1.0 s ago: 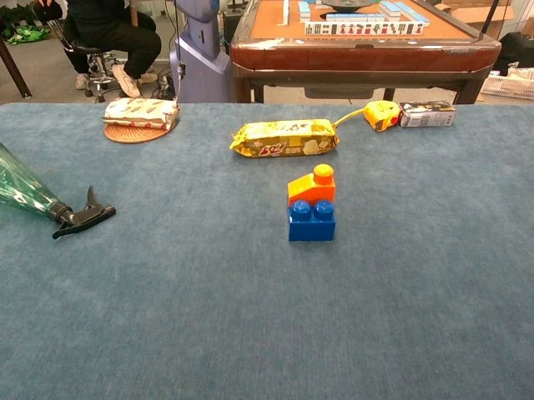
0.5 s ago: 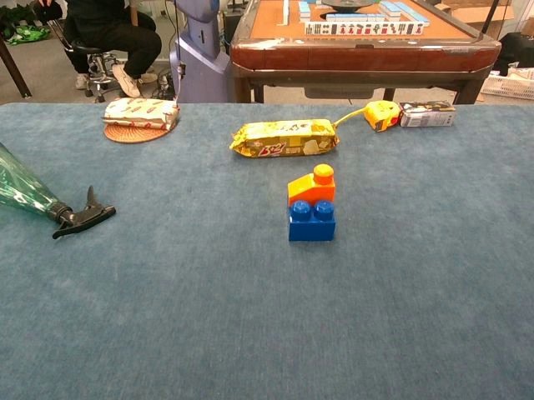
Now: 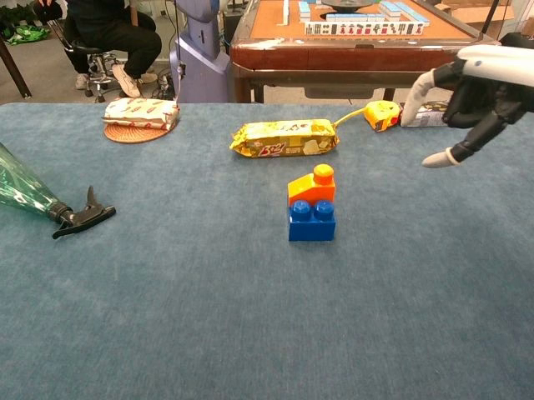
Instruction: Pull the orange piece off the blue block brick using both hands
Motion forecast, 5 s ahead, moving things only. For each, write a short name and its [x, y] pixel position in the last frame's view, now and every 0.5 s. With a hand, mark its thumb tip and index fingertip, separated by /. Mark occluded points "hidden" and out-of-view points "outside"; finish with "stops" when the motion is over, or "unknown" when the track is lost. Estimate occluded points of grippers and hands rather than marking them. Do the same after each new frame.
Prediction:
orange sloped toy block: [313, 188] [313, 188] [313, 188] [313, 188] [310, 187] [318, 128] [334, 56] [333, 15] [305, 15] [272, 23] [260, 28]
blue toy brick: [311, 217] [311, 217] [311, 217] [311, 217] [308, 217] [314, 163] [325, 96] [323, 58] [293, 60] [262, 67] [251, 71]
left robot hand: outside outside outside outside outside outside [31, 114]/[49, 57] [170, 98]/[187, 35] [229, 81]/[228, 31] [233, 81]/[228, 36] [234, 88]/[227, 50]
right robot hand: [424, 163]/[405, 124] [329, 167]/[315, 137] [317, 186]/[305, 157] [318, 197]/[307, 168] [310, 195]/[306, 173] [321, 137]/[317, 115] [339, 65]/[335, 43] [339, 22]/[335, 0] [310, 23]/[309, 1] [277, 31]/[279, 4] [265, 35]/[268, 6]

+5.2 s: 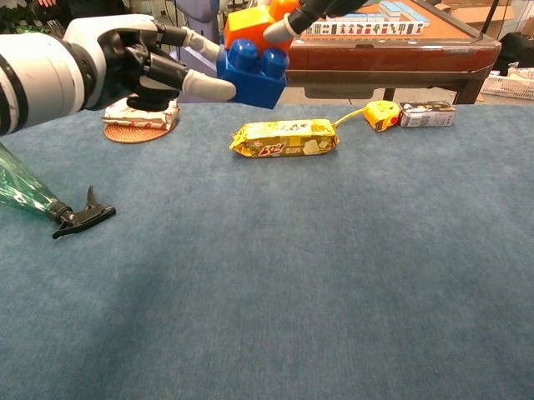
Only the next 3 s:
orange sloped toy block: [261, 29] [259, 27] [267, 25] [292, 52] [314, 126] [314, 171] [330, 162]
blue toy brick: [253, 72] [246, 70] [239, 75] [232, 107] [230, 178] [241, 242] [258, 288]
left robot hand: [234, 92]/[225, 58] [236, 84]/[220, 52] [229, 86]/[213, 55] [222, 117]/[210, 84] [214, 169]/[207, 115] [161, 158]/[158, 81] [73, 114]/[74, 34]
right robot hand: [265, 36]/[268, 7] [264, 36]/[266, 5] [273, 31]/[274, 3] [297, 57]/[296, 32] [325, 120]/[312, 73] [378, 141]/[351, 69] [477, 125]/[451, 78]

